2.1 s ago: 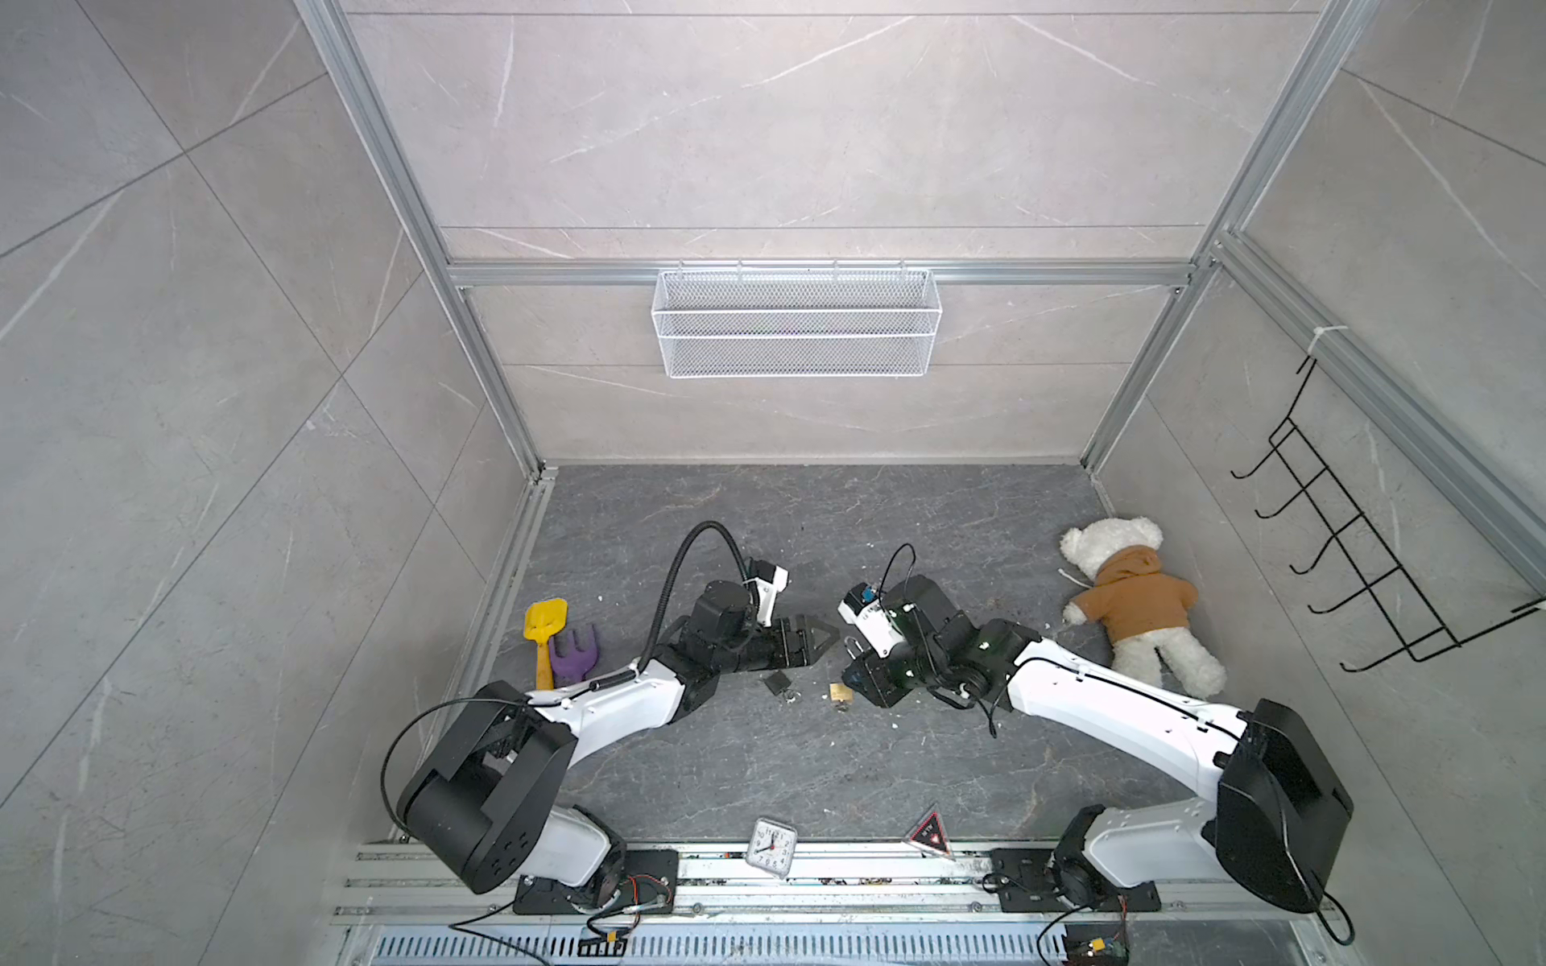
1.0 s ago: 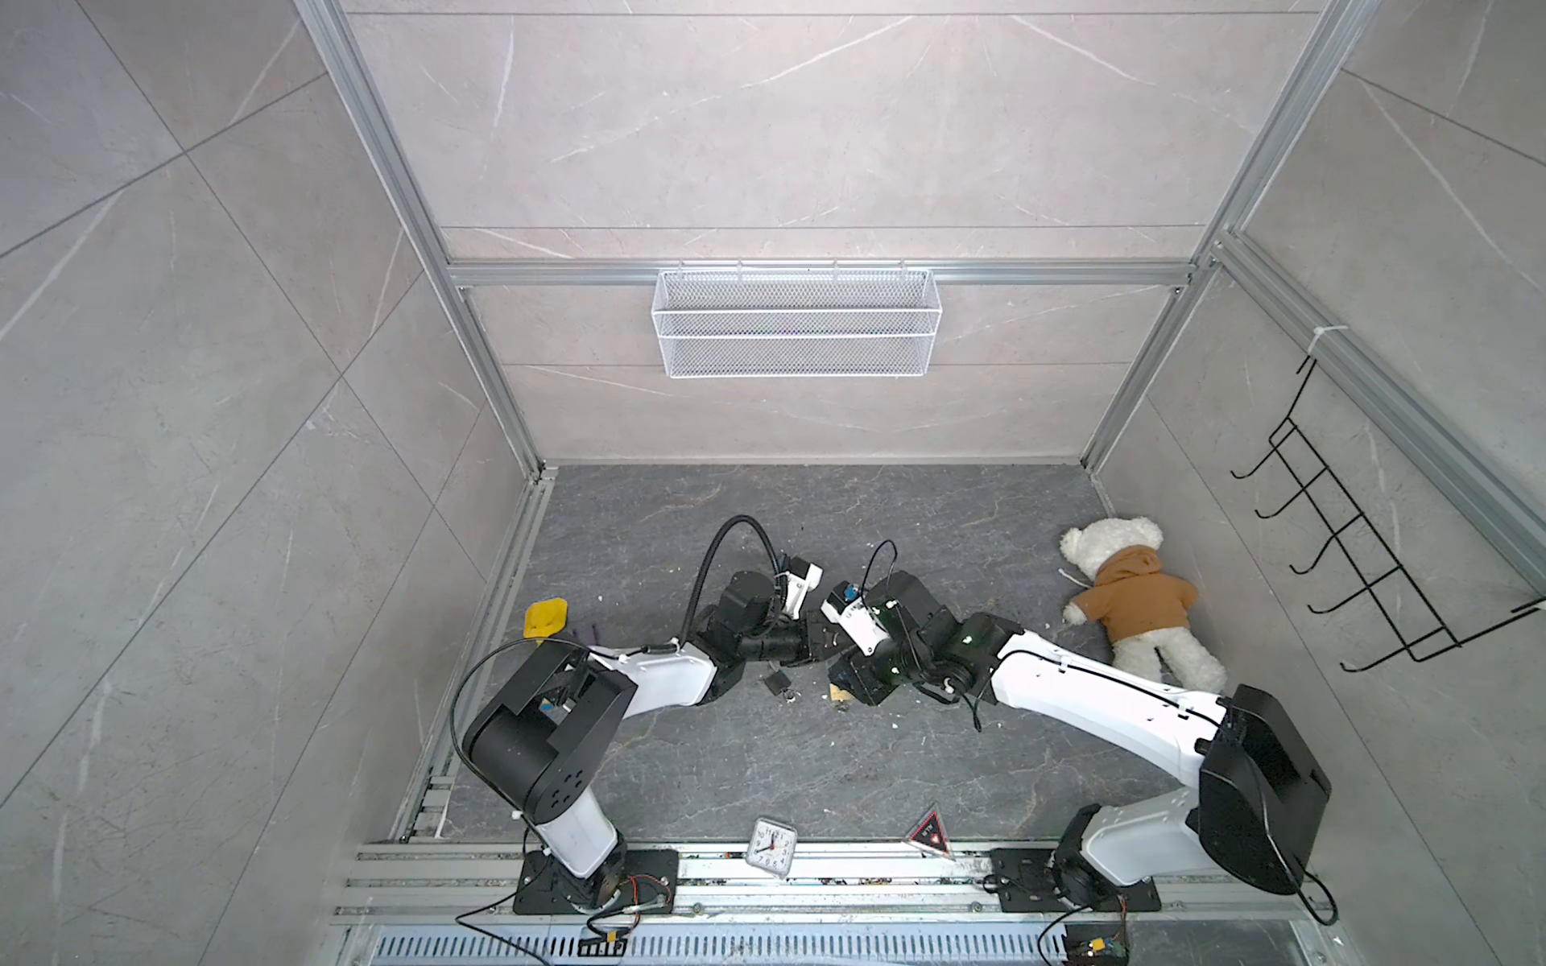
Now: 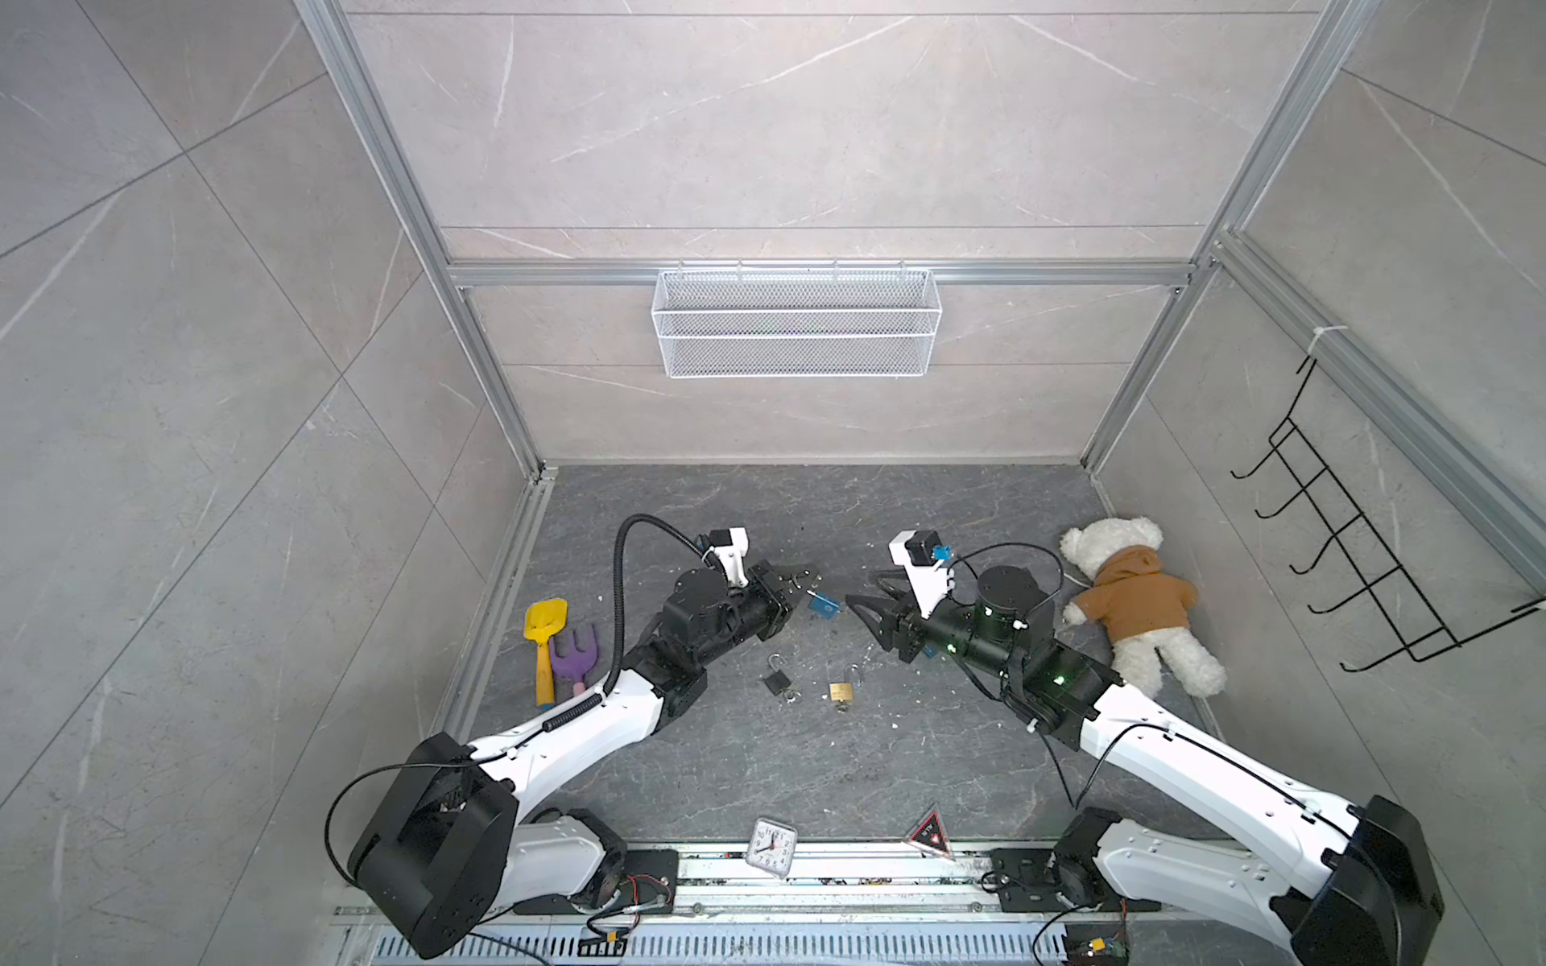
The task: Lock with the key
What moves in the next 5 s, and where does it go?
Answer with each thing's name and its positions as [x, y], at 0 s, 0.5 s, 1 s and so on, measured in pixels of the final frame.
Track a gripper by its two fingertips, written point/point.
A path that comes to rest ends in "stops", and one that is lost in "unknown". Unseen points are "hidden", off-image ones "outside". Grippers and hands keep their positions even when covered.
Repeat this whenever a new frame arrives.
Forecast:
blue padlock: [821, 604] [814, 601] [815, 601] [818, 600] [819, 597] [822, 593] [843, 580] [846, 608] [847, 620] stops
left gripper: [812, 575]/[804, 589] [805, 575]/[798, 592] [807, 575]/[800, 591] [810, 573]/[801, 590] [813, 571]/[803, 588] [814, 565]/[806, 584] [806, 574]/[801, 592] [828, 597]/[825, 612] [836, 605]/[833, 618] stops
right gripper: [865, 580]/[846, 601] [851, 584]/[827, 605] [840, 594]/[816, 616] [835, 596]/[815, 614] [832, 595]/[814, 611] [833, 594]/[817, 607] [852, 581]/[844, 593] [856, 603]/[850, 616] [856, 612]/[852, 627] stops

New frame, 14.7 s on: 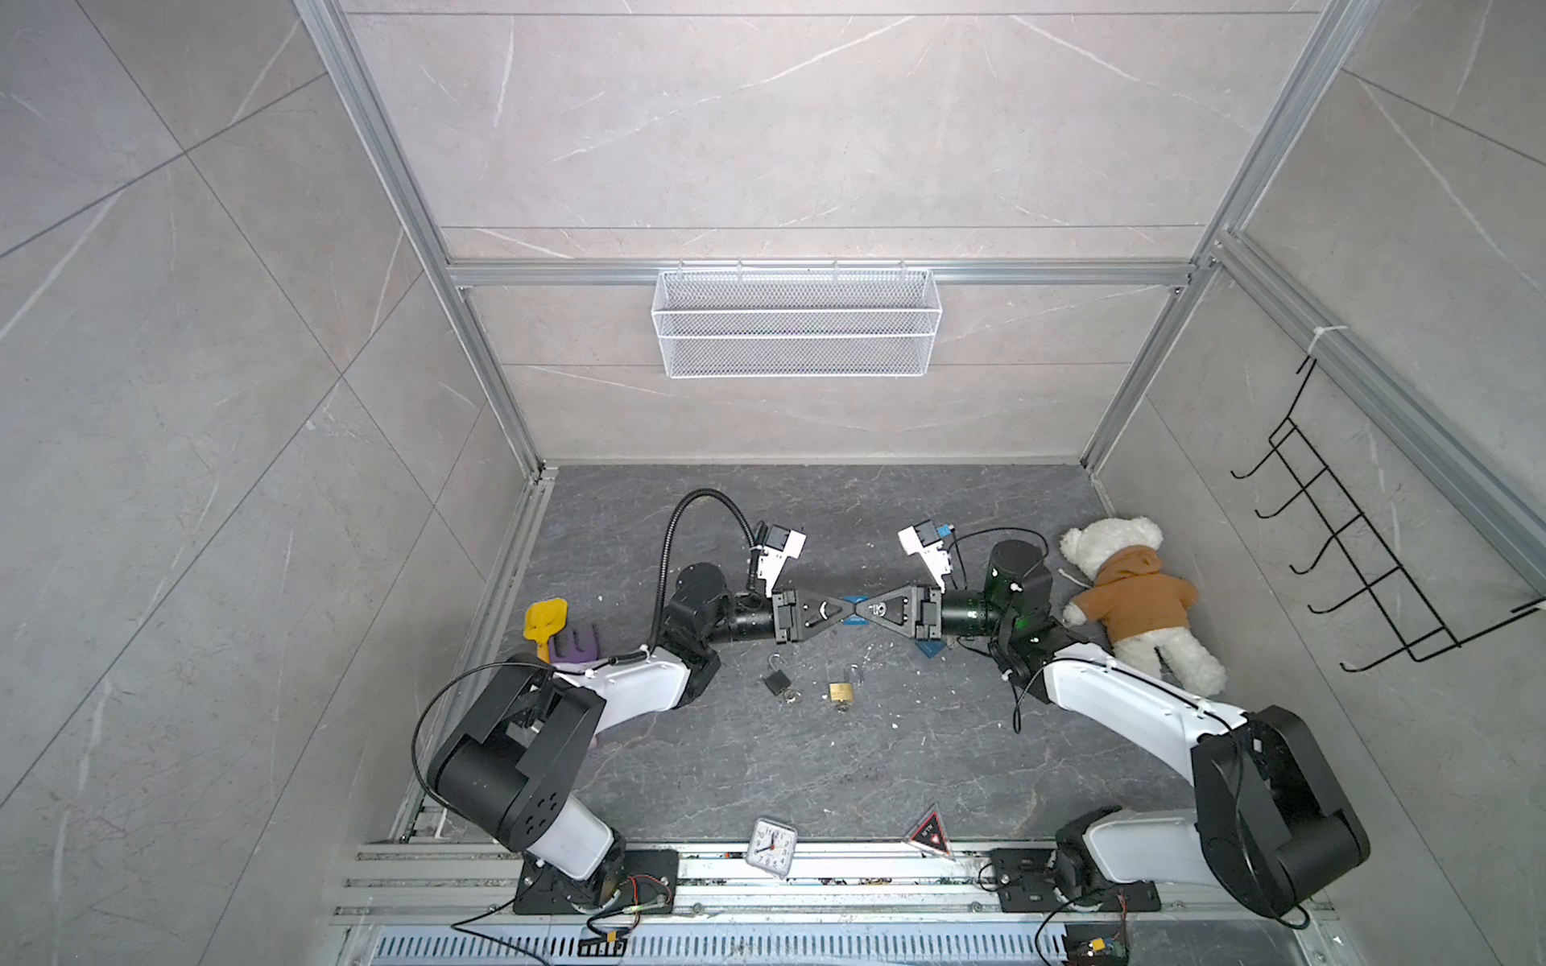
blue padlock: [853, 611] [856, 611] [858, 611] [857, 611] [852, 607] [847, 602] [851, 609] [891, 659] [902, 688] stops
left gripper: [853, 604]/[853, 611] [858, 604]/[855, 611] [857, 604]/[855, 611] [855, 604]/[855, 611] [850, 600]/[850, 607] [845, 597]/[845, 604] [849, 603]/[848, 611] [892, 650]/[886, 657] [906, 679]/[895, 684] stops
right gripper: [855, 604]/[855, 613] [863, 602]/[863, 612] [873, 598]/[873, 607] [875, 601]/[875, 608] [883, 598]/[883, 605] [890, 594]/[890, 602] [901, 594]/[901, 602] [925, 608]/[925, 618] [930, 635]/[928, 645] [927, 656]/[925, 666] [927, 662]/[924, 671]

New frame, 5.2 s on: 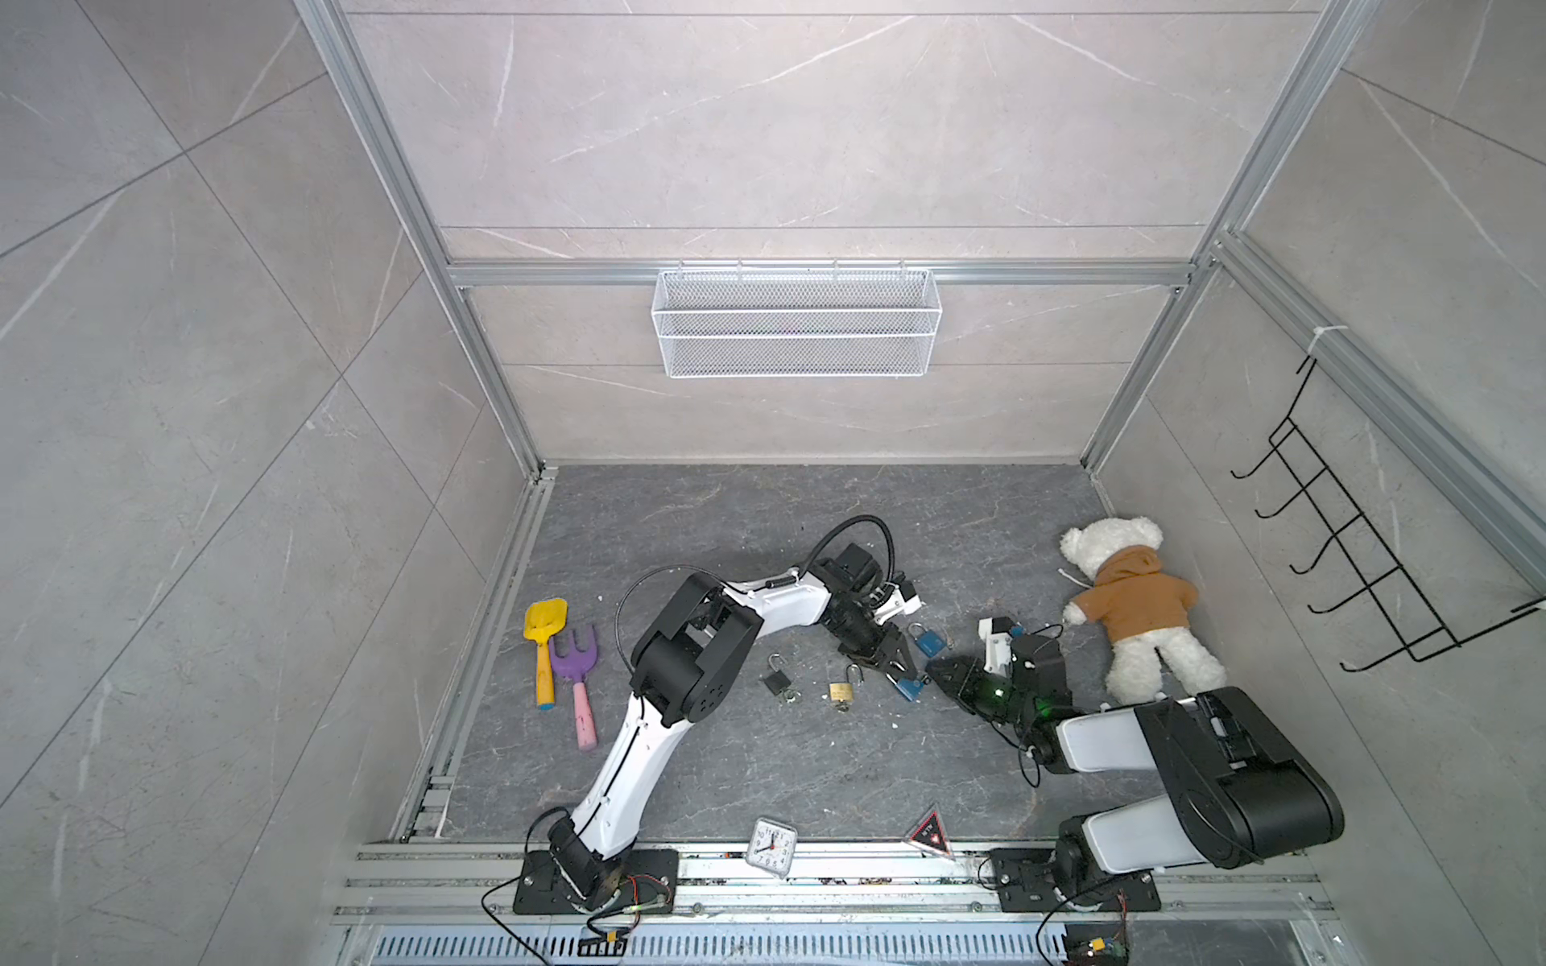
left gripper: [916, 671]/[894, 679] [914, 649]/[895, 664] [880, 639]/[865, 665] [820, 649]/[807, 689] [809, 656]/[794, 701] [819, 666]/[802, 710] [824, 676]/[804, 720] [819, 683]/[800, 727] [809, 683]/[788, 732] stops
right gripper: [928, 662]/[925, 671] [923, 651]/[919, 664] [910, 642]/[917, 667] [888, 645]/[913, 685] [883, 666]/[909, 703] [887, 684]/[910, 720] [882, 696]/[901, 729] [850, 693]/[862, 732] [838, 679]/[846, 717] [826, 677]/[832, 716] [816, 676]/[821, 713]

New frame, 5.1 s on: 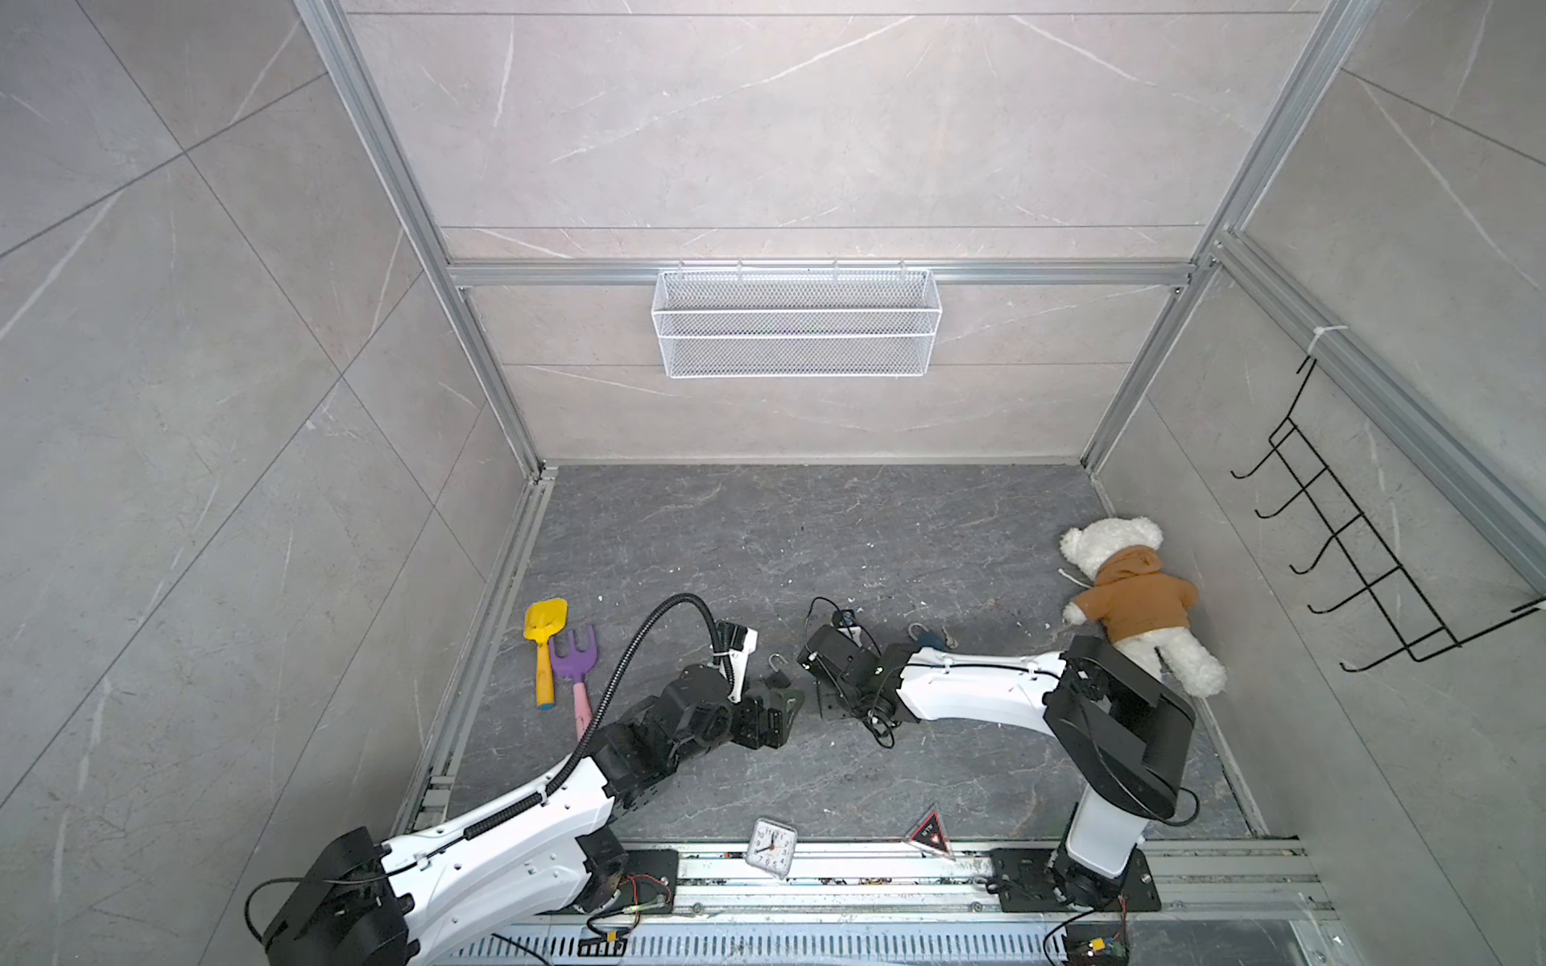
brass padlock: hidden hidden hidden hidden hidden [823, 695] [816, 693] [804, 693] [782, 671] stops
left gripper: [802, 693]/[783, 741] [802, 696]/[783, 744] [802, 696]/[788, 739] [814, 702]/[804, 731] [823, 693]/[815, 721] [828, 686]/[821, 714] [825, 681]/[817, 708] [809, 669]/[800, 696] [774, 640]/[777, 665] stops
right gripper: [814, 676]/[819, 712] [812, 676]/[819, 712] [836, 700]/[850, 739] [822, 706]/[844, 735] [814, 709]/[831, 730] [813, 702]/[825, 723] [819, 693]/[821, 713] [836, 674]/[814, 698] [828, 666]/[809, 686] [808, 667]/[790, 686] [802, 664]/[783, 679]

